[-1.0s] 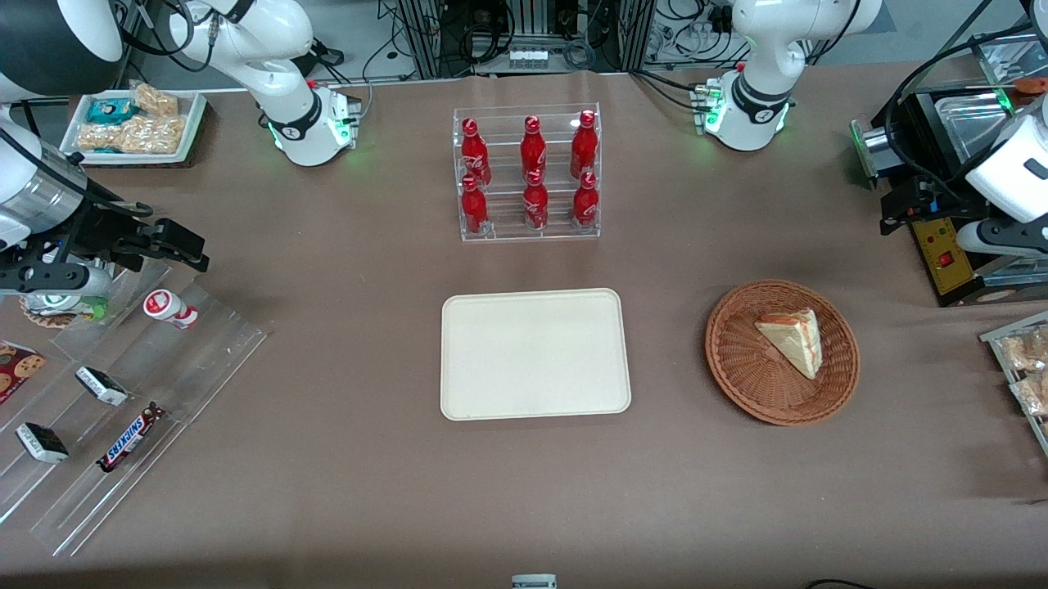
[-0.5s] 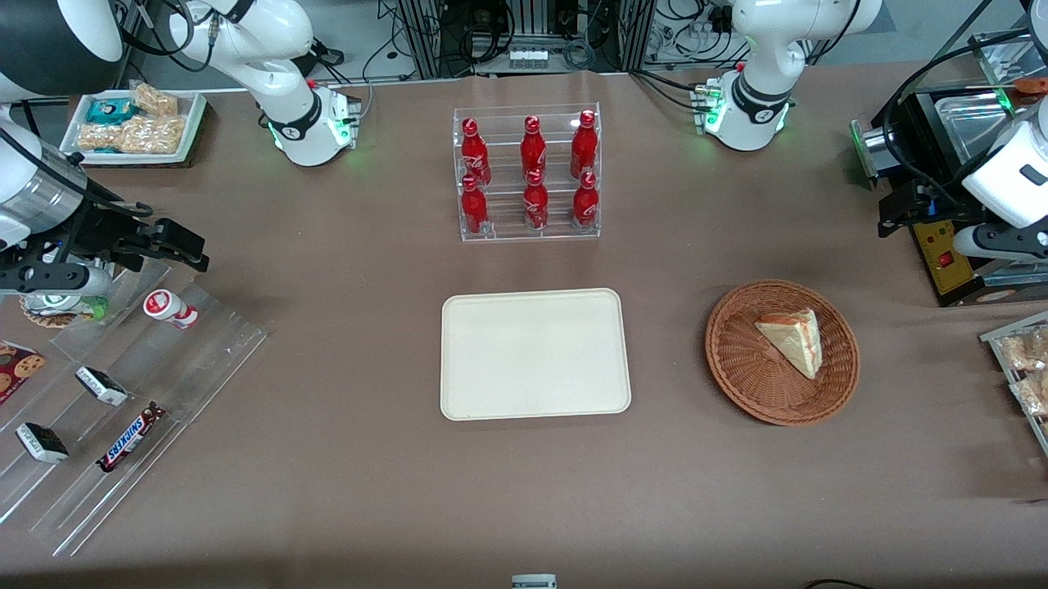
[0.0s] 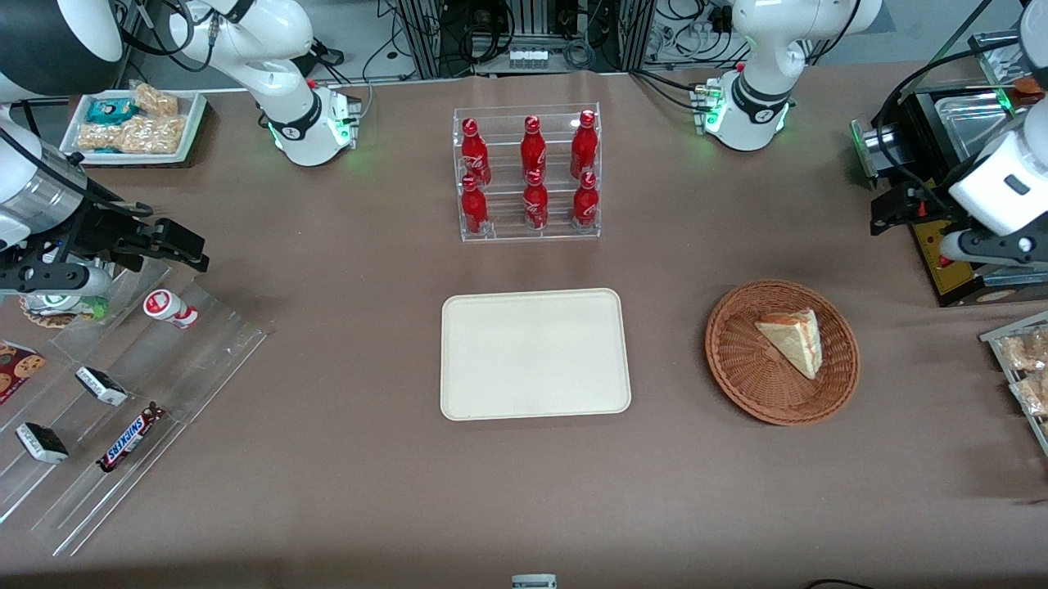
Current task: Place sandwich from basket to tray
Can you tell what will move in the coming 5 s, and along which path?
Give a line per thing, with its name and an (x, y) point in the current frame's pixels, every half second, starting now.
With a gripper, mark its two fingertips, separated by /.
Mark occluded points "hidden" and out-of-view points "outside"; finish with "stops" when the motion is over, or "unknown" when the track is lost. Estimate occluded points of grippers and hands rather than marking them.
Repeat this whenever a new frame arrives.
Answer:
triangular sandwich: (792, 340) (792, 340) (792, 340) (791, 340) (790, 340) (769, 341) (671, 349) (583, 355) (535, 347) stops
gripper: (876, 229)/(943, 235) (842, 278)/(900, 282) (810, 313)/(857, 307) (802, 336)/(833, 309) (792, 337)/(809, 317) (786, 331)/(793, 325) (670, 333)/(677, 330) (568, 331)/(575, 331) (535, 328)/(541, 328) (521, 336)/(546, 333) (558, 312)/(611, 297)

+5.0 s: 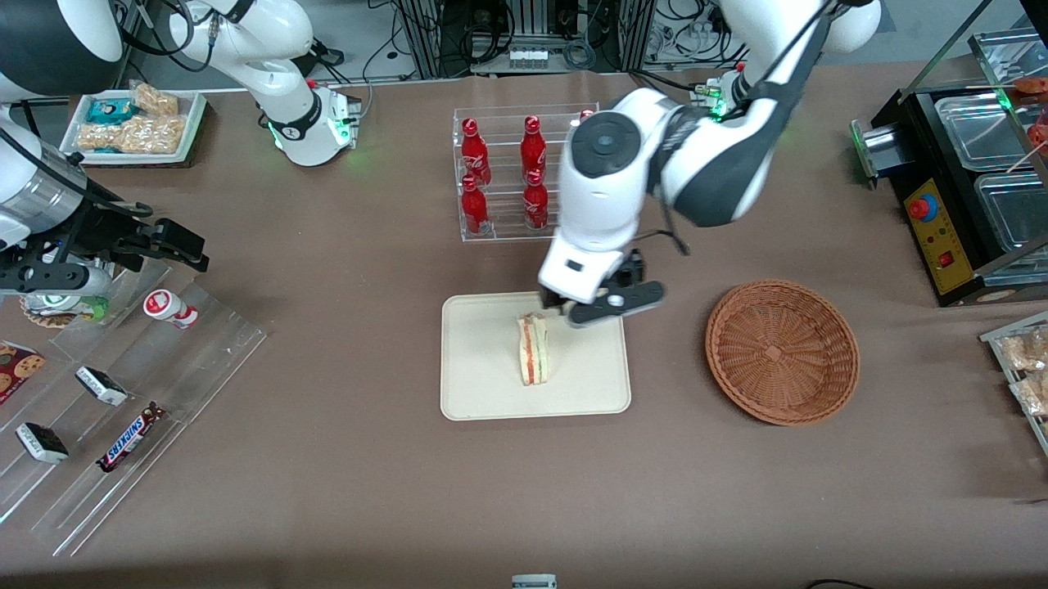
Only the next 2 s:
gripper: (562, 312)/(615, 296) (686, 328)/(740, 309) (795, 291)/(854, 278) (871, 244)/(937, 244) (875, 234)/(943, 237)

